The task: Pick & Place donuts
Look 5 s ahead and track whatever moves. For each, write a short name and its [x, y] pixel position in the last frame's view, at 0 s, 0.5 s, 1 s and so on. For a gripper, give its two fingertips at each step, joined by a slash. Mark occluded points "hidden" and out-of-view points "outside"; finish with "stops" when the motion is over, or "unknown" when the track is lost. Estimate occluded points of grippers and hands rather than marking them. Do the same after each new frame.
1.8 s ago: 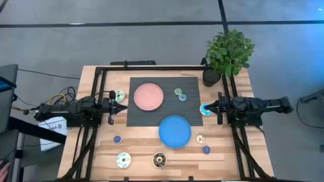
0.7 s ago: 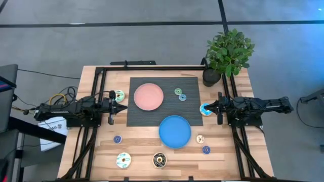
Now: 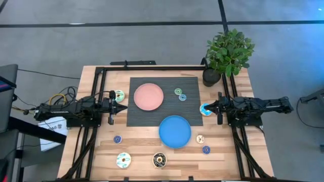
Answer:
robot's left gripper: [128, 108]/[128, 108] [128, 108]/[128, 108] [128, 107]/[128, 107] [127, 104]/[127, 104] [121, 87]/[123, 90] [119, 82]/[124, 85] [113, 87]/[118, 90] [113, 88]/[118, 92] [116, 90]/[119, 93] stops

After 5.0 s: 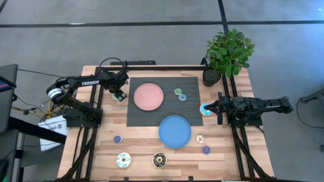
large green striped donut: [118, 96] [118, 96] [119, 95] [120, 94] [120, 94] [133, 88] [142, 91] [146, 94] stops
robot's left gripper: [115, 91]/[119, 94] [116, 91]/[120, 95] [116, 91]/[120, 95] [117, 92]/[119, 94] [118, 90]/[121, 92] [130, 84]/[132, 86] [141, 89]/[143, 91] [143, 90]/[145, 93] [143, 89]/[145, 93] [141, 85]/[142, 90] [133, 98]/[133, 98]

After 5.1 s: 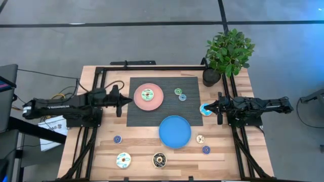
robot's left gripper: [133, 100]/[133, 100] [132, 103]/[132, 103] [132, 107]/[132, 107] [133, 111]/[133, 111] [132, 115]/[132, 115] [132, 116]/[132, 116] stops
robot's right gripper: [204, 108]/[204, 108] [204, 108]/[204, 108] [204, 107]/[204, 107] [202, 103]/[202, 103] [198, 111]/[198, 111] [207, 140]/[207, 140] [207, 153]/[213, 150] [203, 152]/[212, 145] [204, 152]/[210, 147] [204, 152]/[209, 148] [198, 145]/[204, 141]

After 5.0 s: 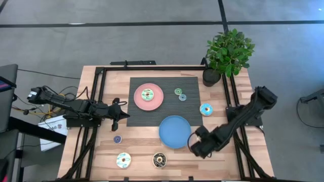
robot's left gripper: [130, 116]/[130, 116] [130, 116]/[130, 116] [130, 116]/[130, 116] [130, 116]/[130, 116] [130, 116]/[130, 116] [130, 116]/[130, 116] [131, 116]/[131, 116] [131, 114]/[131, 115] [130, 111]/[130, 117] [126, 114]/[128, 120] [114, 125]/[118, 130]
robot's right gripper: [198, 145]/[204, 141] [168, 125]/[171, 121] [168, 126]/[172, 122] [168, 126]/[172, 121] [168, 127]/[172, 121] [173, 124]/[176, 119] [194, 124]/[194, 123] [196, 117]/[196, 117] stops

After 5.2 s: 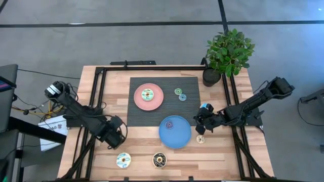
robot's left gripper: [113, 128]/[117, 132] [112, 129]/[117, 133] [111, 128]/[118, 135] [115, 130]/[122, 136] [113, 134]/[120, 140] [112, 135]/[119, 141] [112, 136]/[118, 141] [116, 133]/[121, 138] [149, 120]/[151, 127] [167, 125]/[167, 132] [166, 129]/[167, 136]

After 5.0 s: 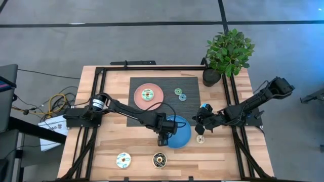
robot's left gripper: [166, 129]/[167, 136] [166, 131]/[167, 138] [166, 129]/[167, 138] [160, 113]/[160, 121] [142, 117]/[142, 117] [136, 114]/[136, 114] stops
robot's right gripper: [193, 118]/[193, 118] [193, 118]/[193, 118] [193, 118]/[193, 118] [192, 118]/[193, 118] [192, 118]/[192, 118] [188, 112]/[188, 112] [210, 103]/[210, 103] [210, 105]/[216, 102] [207, 109]/[214, 106] [205, 111]/[210, 108] [205, 109]/[208, 108]

